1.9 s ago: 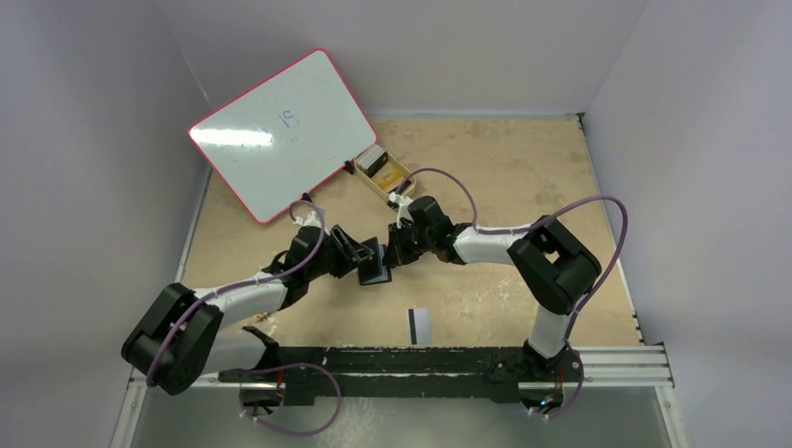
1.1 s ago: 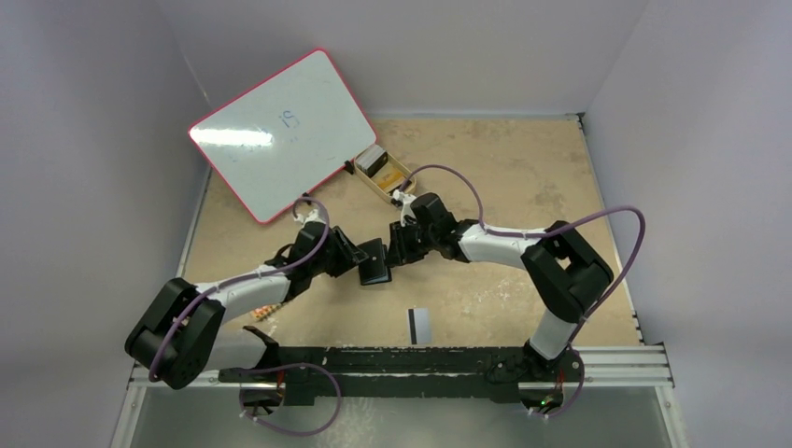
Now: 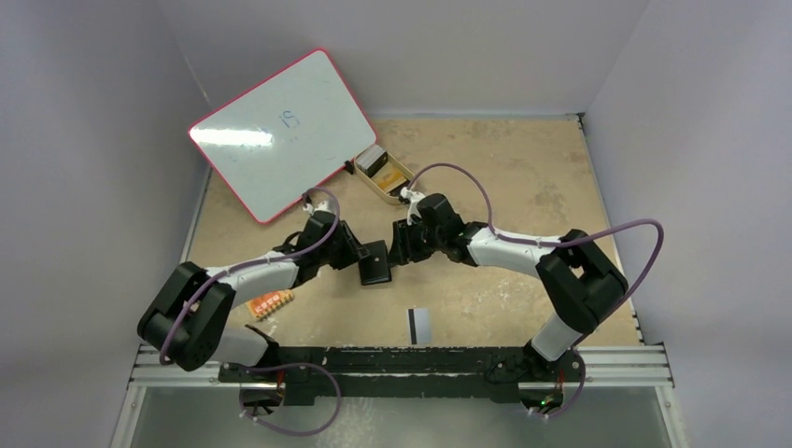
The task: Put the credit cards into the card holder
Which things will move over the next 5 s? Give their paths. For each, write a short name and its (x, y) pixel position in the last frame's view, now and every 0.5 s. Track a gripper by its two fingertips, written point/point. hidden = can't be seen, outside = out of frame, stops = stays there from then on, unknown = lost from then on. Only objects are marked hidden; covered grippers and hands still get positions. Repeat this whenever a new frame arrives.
robot's right gripper: (388, 260)/(398, 256) (392, 264)/(399, 262) (397, 260)/(398, 260) (391, 253)/(391, 253) (388, 247)/(392, 246) (391, 245)/(392, 244) (391, 253)/(393, 252) (388, 253)/(390, 252) (383, 255)/(385, 255) (380, 254)/(381, 254) (384, 249)/(387, 248)

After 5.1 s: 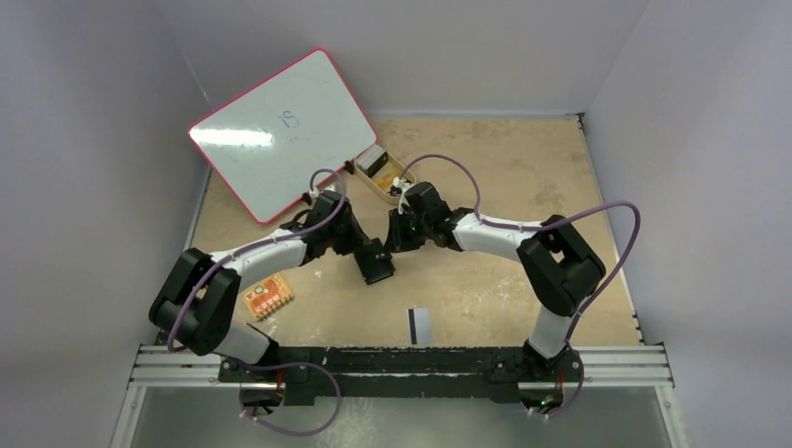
robot's left gripper: (364, 244)/(369, 241) (363, 248)/(368, 246) (358, 249)/(365, 246) (345, 246)/(353, 241) (346, 254)/(354, 248) stops
robot's right gripper: (384, 249)/(387, 249) (382, 253)/(385, 253) (377, 254)/(380, 253) (382, 253)/(387, 251) (378, 257)/(385, 253) (379, 256)/(382, 255) (378, 253)/(378, 253) (366, 258)/(372, 255) (383, 237)/(387, 236) (383, 249)/(385, 248) (379, 249)/(381, 248)

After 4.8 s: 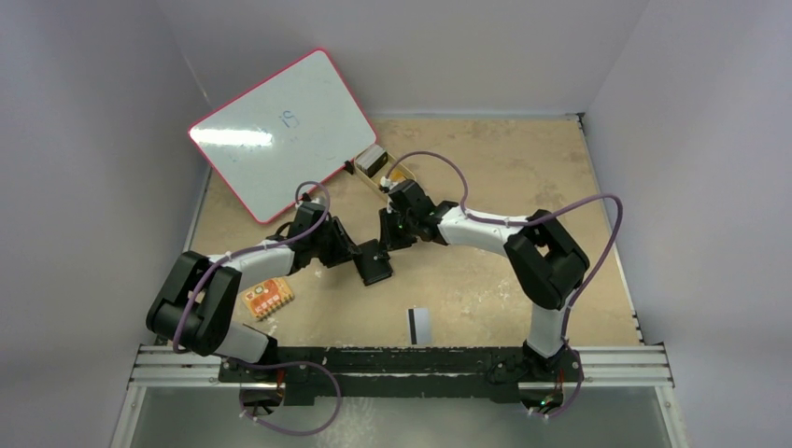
robot's left gripper: (350, 256)/(359, 251) (350, 256)/(359, 251) (350, 256)/(359, 251) (350, 256)/(359, 251) (350, 256)/(359, 251) (350, 256)/(359, 251) (350, 256)/(359, 251) (350, 256)/(358, 251) (350, 256)/(358, 251) (349, 257)/(357, 252) (331, 227)/(344, 219)
robot's right gripper: (380, 248)/(382, 248) (379, 253)/(383, 252) (379, 250)/(384, 249) (381, 251)/(385, 251) (378, 254)/(382, 254) (374, 256)/(377, 256) (373, 259)/(373, 259) (373, 261)/(373, 261) (372, 261)/(372, 261) (370, 261)/(370, 261) (384, 251)/(389, 249)

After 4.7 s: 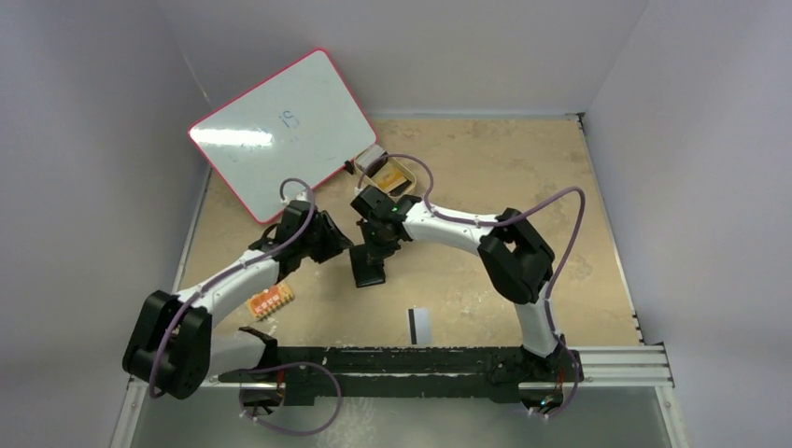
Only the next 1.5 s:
robot's left gripper: (342, 249)/(351, 243) (310, 198)/(331, 188) (280, 194)/(307, 185) (286, 214)/(312, 206)
robot's right gripper: (373, 259)/(375, 258) (384, 221)/(399, 218) (408, 200)/(443, 195) (410, 205)/(444, 202)

